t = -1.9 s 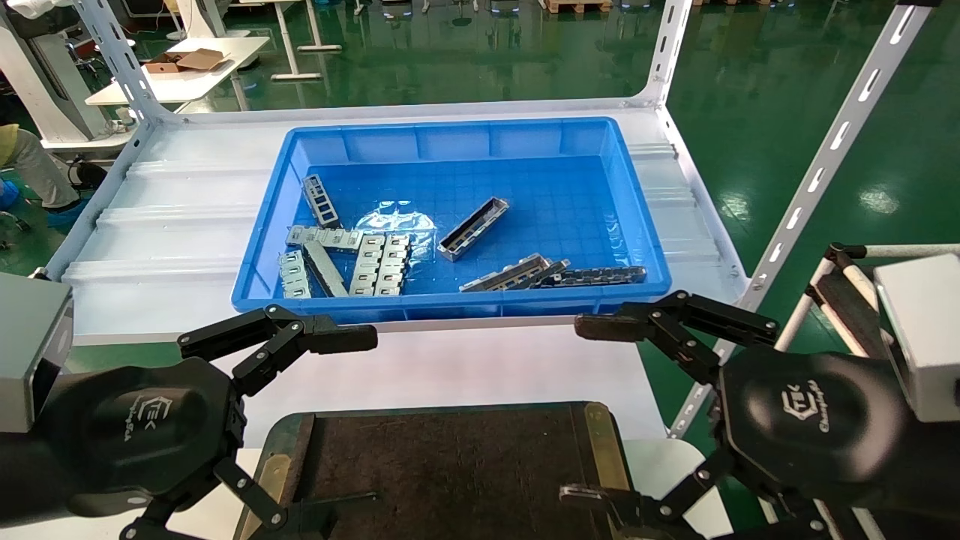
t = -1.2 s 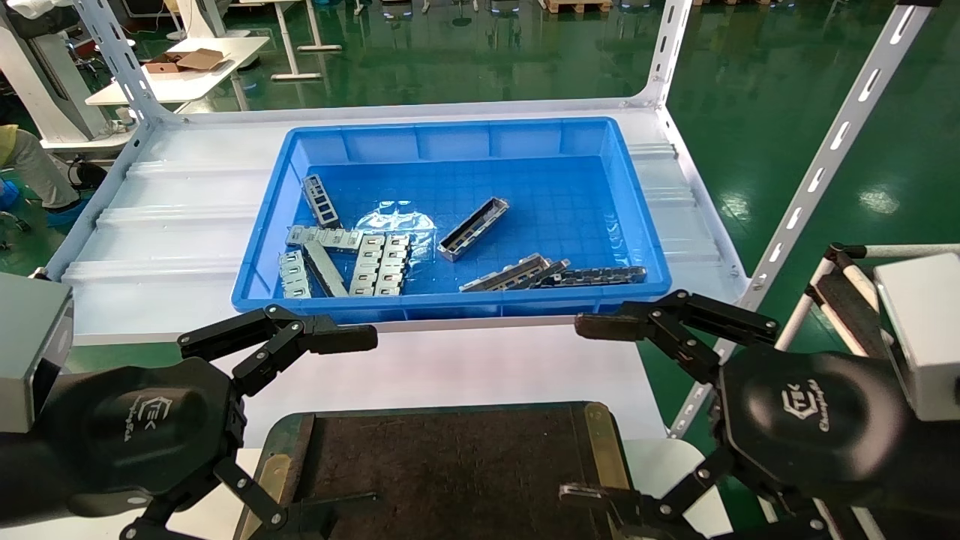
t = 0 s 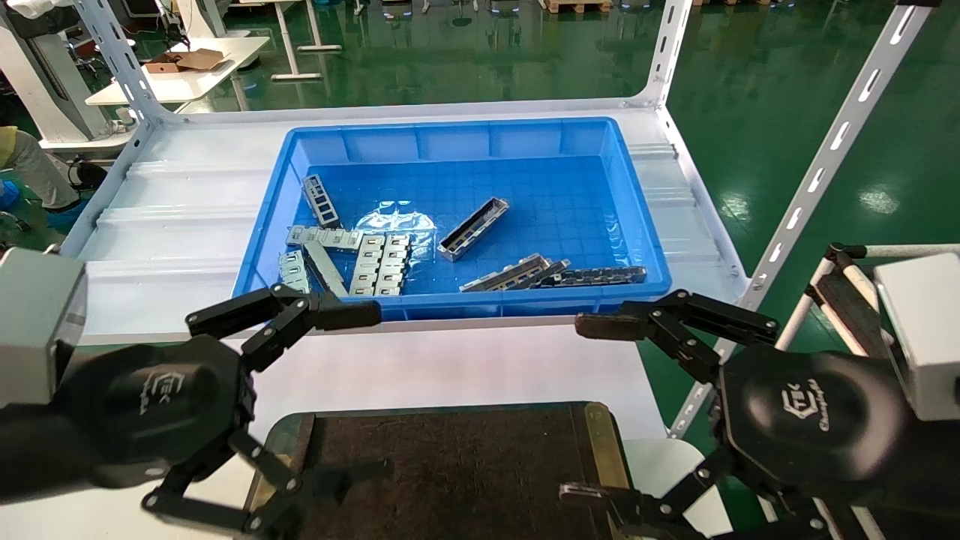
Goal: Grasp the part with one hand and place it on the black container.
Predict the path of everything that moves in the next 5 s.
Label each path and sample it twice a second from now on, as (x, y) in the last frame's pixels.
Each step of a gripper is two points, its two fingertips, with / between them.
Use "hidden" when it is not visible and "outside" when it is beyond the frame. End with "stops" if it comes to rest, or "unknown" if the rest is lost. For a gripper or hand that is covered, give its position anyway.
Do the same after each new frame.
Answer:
slotted metal bracket: (474, 228) (474, 228) (474, 228) (474, 228) (474, 228) (474, 228) (474, 226) (473, 198) (525, 177) (544, 289) (548, 391)
robot's left gripper: (384, 439)/(375, 323) (433, 316)/(405, 244) (462, 231)/(426, 184) (474, 225)/(436, 187) (471, 243)/(434, 207) (466, 248)/(432, 218) (463, 245)/(442, 227) (458, 213)/(448, 204) (494, 204)/(486, 191) (507, 286)/(500, 270) (524, 415)/(517, 397)
robot's right gripper: (624, 479)/(625, 348) (624, 479)/(625, 348) (624, 479)/(625, 348) (624, 479)/(625, 348) (624, 479)/(625, 348) (618, 469)/(619, 353) (604, 441)/(606, 373) (598, 415)/(599, 394) (598, 407)/(598, 401) stops

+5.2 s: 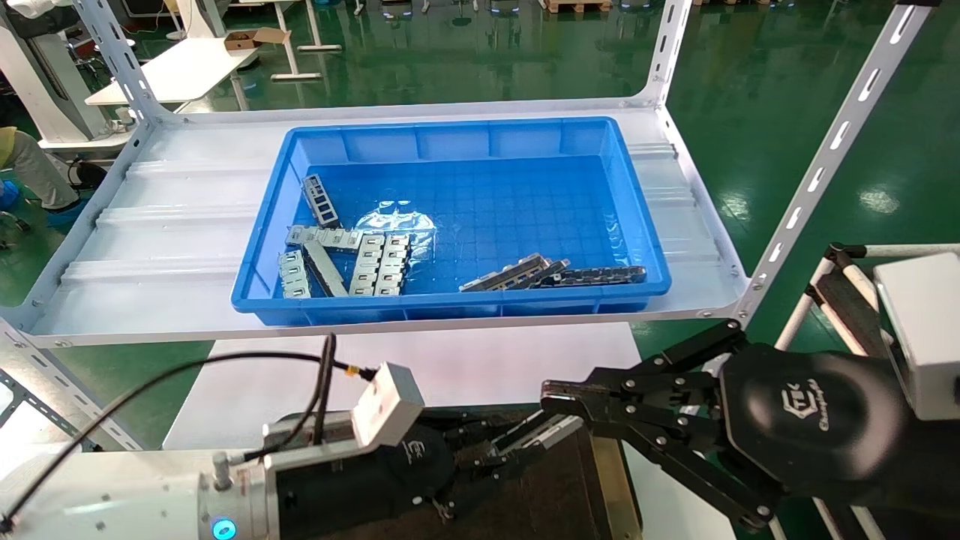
slotted metal bracket: (542, 428) (530, 436) (525, 436) (521, 441) (517, 445) (516, 450) (522, 456) stops
robot's left gripper: (525, 441)/(516, 426) (523, 459)/(511, 451) (524, 453)/(511, 450) (520, 445)/(507, 445) (516, 454)/(504, 455) (516, 464)/(504, 465) (519, 467)/(504, 469) (530, 447)/(500, 447) (535, 456)/(492, 439) (505, 494)/(468, 447) (464, 525)/(442, 457)
robot's right gripper: (598, 407)/(598, 401) (598, 407)/(598, 401) (598, 407)/(598, 401) (598, 407)/(598, 401) (598, 407)/(598, 401) (598, 407)/(598, 401) (598, 411)/(599, 398) (601, 430)/(603, 380) (613, 462)/(615, 358) (623, 477)/(624, 349) (624, 480)/(625, 348)

